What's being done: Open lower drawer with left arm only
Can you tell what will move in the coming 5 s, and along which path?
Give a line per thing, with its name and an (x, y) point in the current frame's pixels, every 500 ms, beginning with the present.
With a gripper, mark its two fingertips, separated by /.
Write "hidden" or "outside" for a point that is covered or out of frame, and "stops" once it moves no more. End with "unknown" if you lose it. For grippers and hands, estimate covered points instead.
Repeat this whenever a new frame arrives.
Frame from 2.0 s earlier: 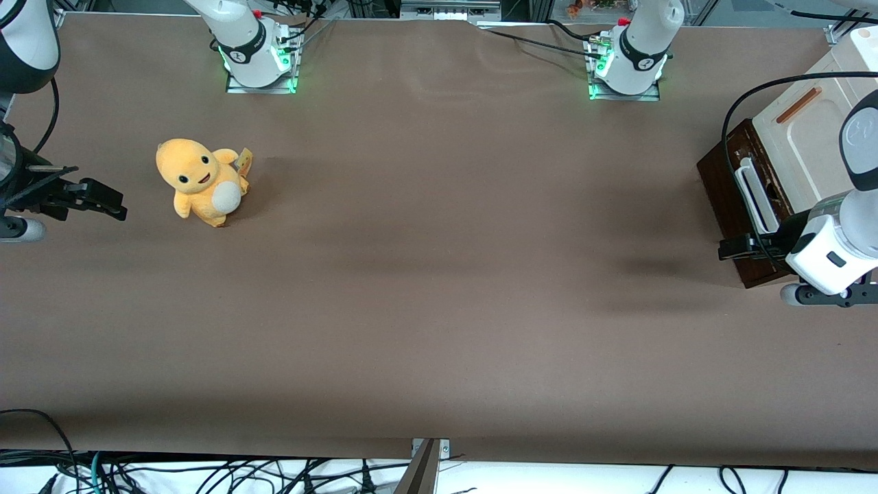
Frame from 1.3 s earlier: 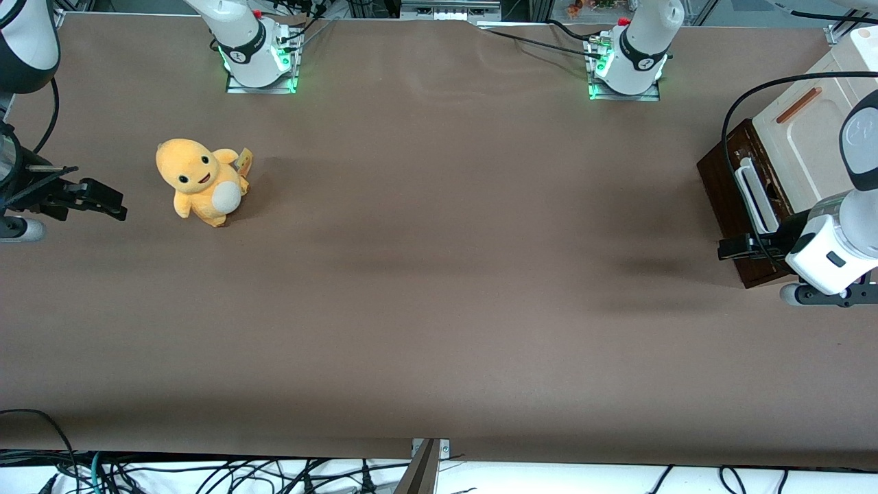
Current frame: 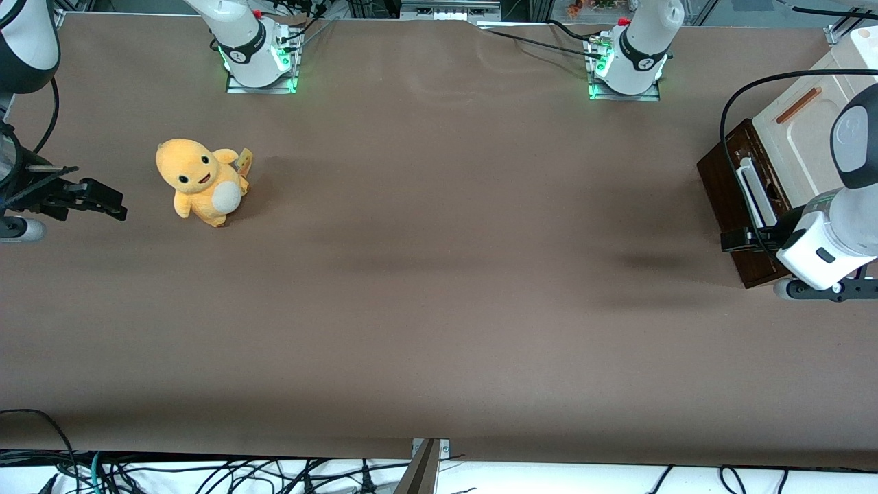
gripper: (724, 246)/(777, 245) (723, 235)/(780, 227) (709, 231)/(765, 217) (695, 228)/(744, 211) (692, 228)/(734, 212) (692, 218)/(728, 202) (699, 212)/(731, 197) (715, 210)/(746, 195) (722, 208)/(753, 193) (727, 209)/(757, 194) (734, 211)/(764, 196)

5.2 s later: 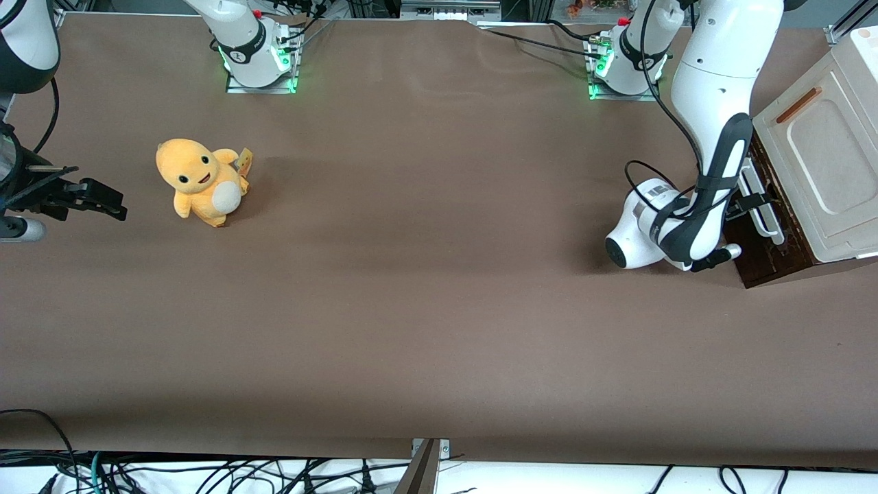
gripper: (739, 211)/(767, 196) (742, 210)/(767, 198) (747, 209)/(768, 198) (751, 209)/(769, 200) (752, 208)/(767, 200) (755, 206)/(764, 202) (756, 206)/(762, 203) (756, 206)/(762, 203) (753, 207)/(759, 204) (748, 207)/(754, 204) (743, 207)/(749, 204)

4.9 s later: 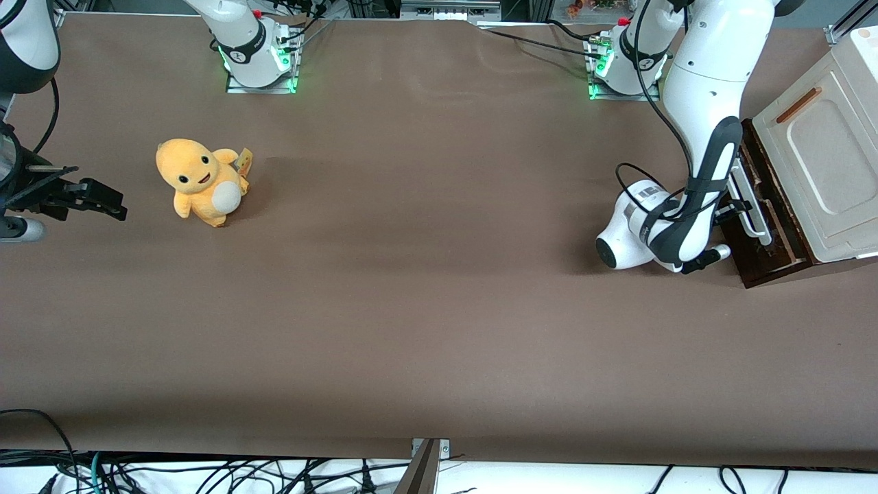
dark wooden drawer with white handle: (772, 200) (769, 200) (765, 200) (762, 201) (760, 202) (757, 202) (755, 202) stops
gripper: (743, 207)/(749, 204) (740, 207)/(745, 204) (735, 208)/(741, 205) (733, 208)/(738, 205) (730, 208)/(735, 205) (726, 208)/(732, 205) (723, 209)/(729, 206) (721, 209)/(727, 206) (711, 204)/(719, 199) (706, 204)/(720, 196) (697, 209)/(715, 197)

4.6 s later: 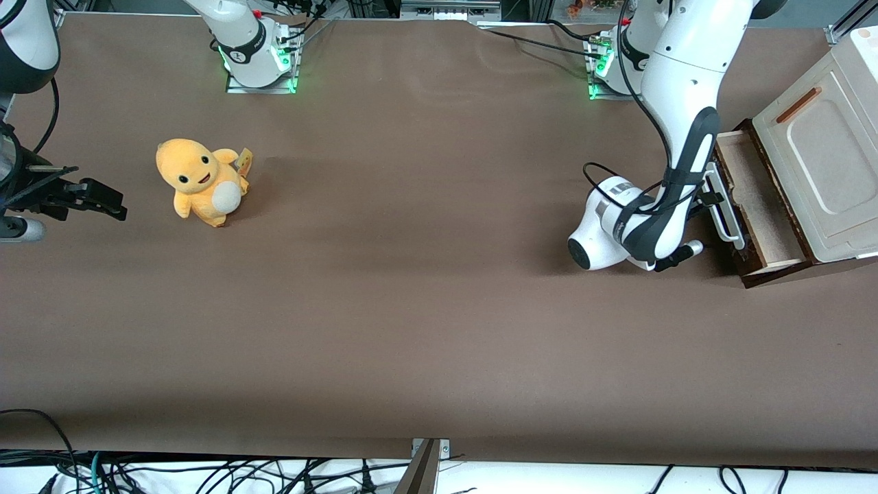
gripper: (705, 205)/(720, 196) (693, 210)/(713, 197) (663, 219)/(694, 199) (648, 230)/(684, 209) (672, 230)/(717, 210) (694, 227)/(745, 209) (712, 233)/(763, 222) (737, 253)/(790, 251) (743, 273)/(795, 270) (722, 273)/(774, 273) (710, 275)/(763, 277)

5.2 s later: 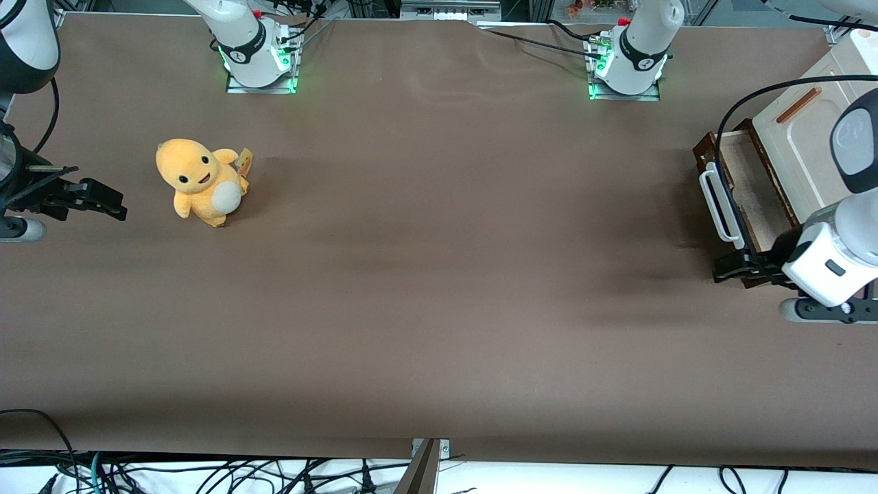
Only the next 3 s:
gripper: (717, 277)/(770, 278) (738, 279)/(791, 277) (730, 265)/(782, 264) (727, 259)/(778, 258) (729, 249)/(781, 250) stops

